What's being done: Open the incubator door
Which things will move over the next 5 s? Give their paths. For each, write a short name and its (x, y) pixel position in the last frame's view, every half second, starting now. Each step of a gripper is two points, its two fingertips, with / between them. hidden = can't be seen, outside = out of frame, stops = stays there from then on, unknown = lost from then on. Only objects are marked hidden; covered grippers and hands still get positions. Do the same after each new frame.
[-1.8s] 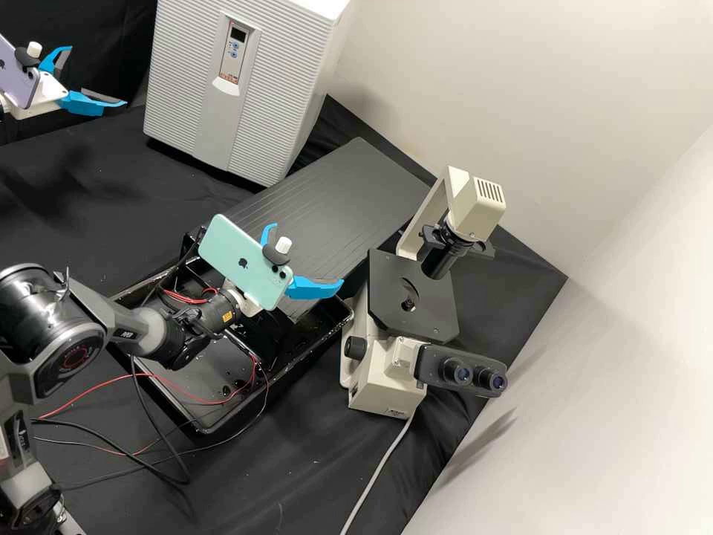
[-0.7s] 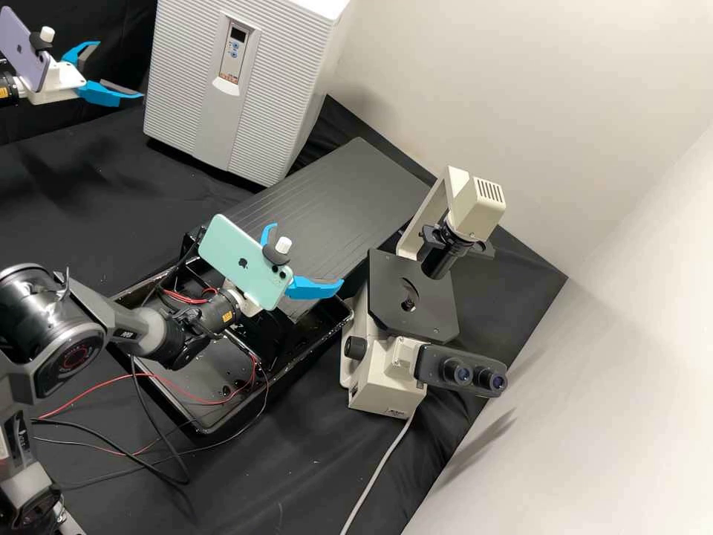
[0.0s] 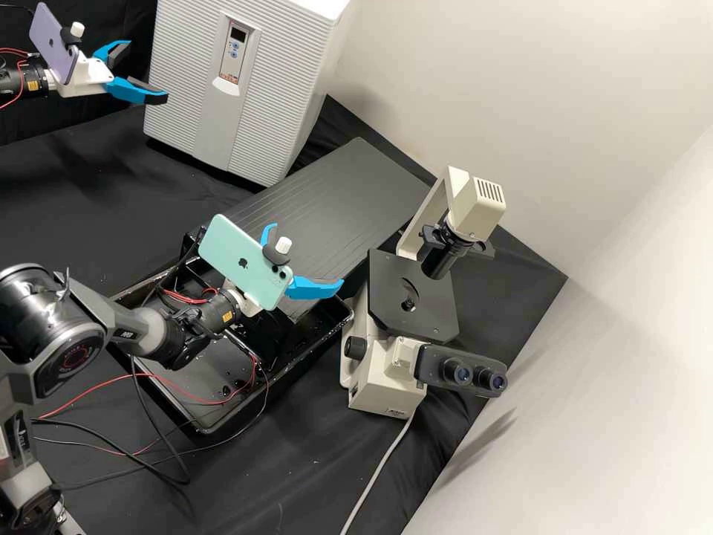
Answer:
left gripper: (131, 41)/(167, 97) (145, 36)/(178, 89) (151, 40)/(182, 90) (151, 36)/(183, 85) (147, 24)/(181, 73) (146, 28)/(182, 73) (156, 31)/(191, 78) (157, 31)/(194, 75) stops

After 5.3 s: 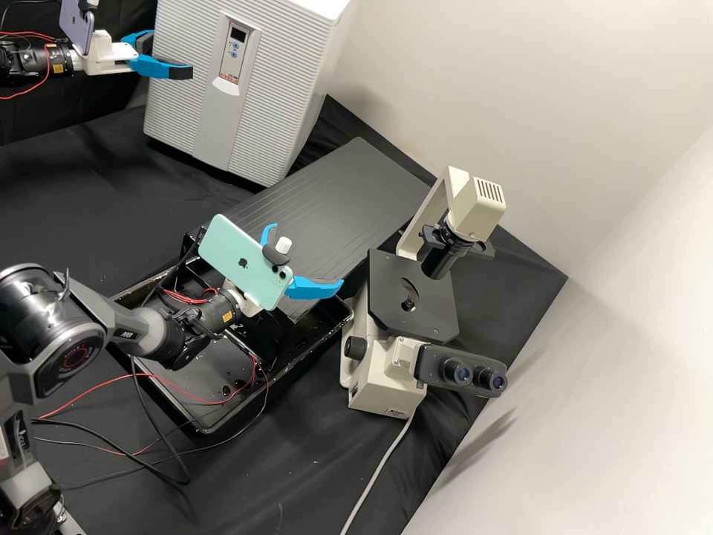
white ribbed incubator door: (231, 78) (231, 78) (231, 78) (231, 78) (230, 78) (229, 80) (228, 84) (230, 90) (232, 96) (233, 100) (235, 101)
left gripper: (157, 31)/(193, 72) (160, 33)/(189, 66) (163, 34)/(186, 59) (166, 36)/(183, 52) (165, 36)/(181, 52) (162, 38)/(178, 54) (155, 47)/(168, 63) (152, 67)/(161, 81) (148, 86)/(154, 98) (149, 98)/(153, 111) (155, 99)/(159, 114)

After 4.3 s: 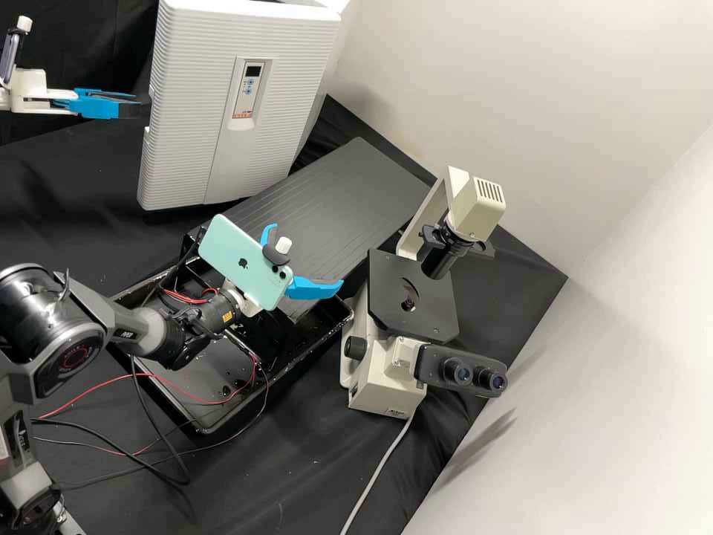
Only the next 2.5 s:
white ribbed incubator door: (233, 99) (234, 100) (235, 102) (237, 104) (242, 109) (254, 118)
left gripper: (146, 98)/(150, 109) (153, 99)/(156, 113) (159, 100)/(162, 116) (167, 101)/(169, 120) (176, 116)/(176, 133) (198, 134)/(195, 146)

